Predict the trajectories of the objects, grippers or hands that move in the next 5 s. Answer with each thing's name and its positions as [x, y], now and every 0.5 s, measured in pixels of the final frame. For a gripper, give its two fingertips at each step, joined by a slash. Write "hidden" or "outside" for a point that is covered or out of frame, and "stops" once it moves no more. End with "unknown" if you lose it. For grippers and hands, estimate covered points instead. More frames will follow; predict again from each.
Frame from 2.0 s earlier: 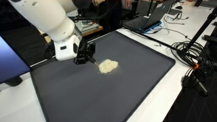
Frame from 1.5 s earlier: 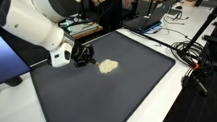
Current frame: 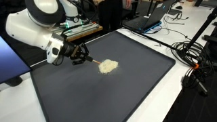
wooden stick with black grip: [94, 61] [97, 57] [100, 54] [103, 50] [104, 49] [104, 49] [104, 50] [104, 50] [101, 52] [102, 52] [107, 51]
gripper: [91, 61]/[92, 59] [94, 56]/[95, 55] [97, 52]/[98, 51] [100, 48]/[102, 47] [102, 47]/[103, 46] [102, 47]/[103, 46] [102, 47]/[103, 46] [102, 48]/[103, 47] [99, 49]/[100, 49] [98, 48]/[99, 47] [108, 40]/[109, 39]

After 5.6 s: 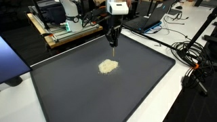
wooden stick with black grip: [114, 50] [113, 54] [112, 59] [112, 61] [112, 61] [112, 61] [112, 62] [111, 61] [111, 60] [112, 57] [116, 53]
gripper: [113, 47]/[114, 46] [112, 53]/[113, 53] [111, 57]/[112, 56] [111, 59]/[112, 58] [111, 60]/[112, 59] [111, 60]/[112, 59] [111, 60]/[112, 60] [111, 60]/[112, 60] [111, 58]/[112, 58] [112, 55]/[113, 54] [117, 50]/[117, 50]

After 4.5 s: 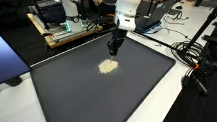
wooden stick with black grip: [112, 58] [116, 53] [119, 50] [123, 49] [124, 51] [123, 54] [119, 57] [115, 62] [111, 66] [108, 66] [105, 64]
gripper: [112, 55]/[113, 55] [116, 50]/[117, 50] [120, 47]/[121, 47] [124, 47]/[125, 47] [126, 48]/[126, 49] [126, 52]/[126, 52] [121, 55]/[122, 55] [114, 60]/[116, 59] [110, 65]/[112, 64] [103, 66]/[104, 65] [99, 63]/[100, 62]

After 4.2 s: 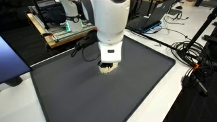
wooden stick with black grip: [109, 67] [107, 65] [105, 63] [102, 61] [100, 61] [99, 60] [99, 56] [100, 53] [101, 51] [102, 48] [102, 47]
gripper: [107, 66]/[109, 65] [101, 65]/[102, 63] [99, 63]/[100, 61] [99, 62]/[100, 60] [97, 61]/[98, 60] [96, 60]/[97, 59] [96, 56]/[97, 54] [97, 52]/[98, 51] [98, 47]/[100, 46] [101, 44]/[102, 44] [100, 44]/[102, 44]

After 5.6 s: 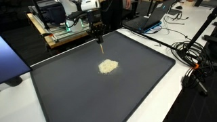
wooden stick with black grip: [101, 46] [106, 42] [110, 46] [109, 51] [109, 53] [109, 55] stops
gripper: [100, 44]/[101, 43] [105, 38]/[107, 38] [109, 43]/[110, 42] [109, 50]/[110, 49] [108, 52]/[109, 51] [108, 53]/[109, 52] [108, 54]/[109, 54] stops

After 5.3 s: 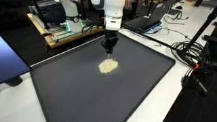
wooden stick with black grip: [109, 55] [111, 51] [113, 46] [116, 43] [115, 43] [116, 42] [120, 45] [121, 50] [122, 56] [120, 57] [118, 56]
gripper: [108, 54]/[109, 53] [110, 49]/[111, 49] [113, 43]/[114, 43] [118, 40]/[118, 40] [117, 40]/[117, 41] [117, 39]/[118, 39] [122, 42]/[122, 43] [123, 48]/[123, 48] [124, 53]/[124, 54] [121, 55]/[122, 55] [120, 54]/[121, 53]

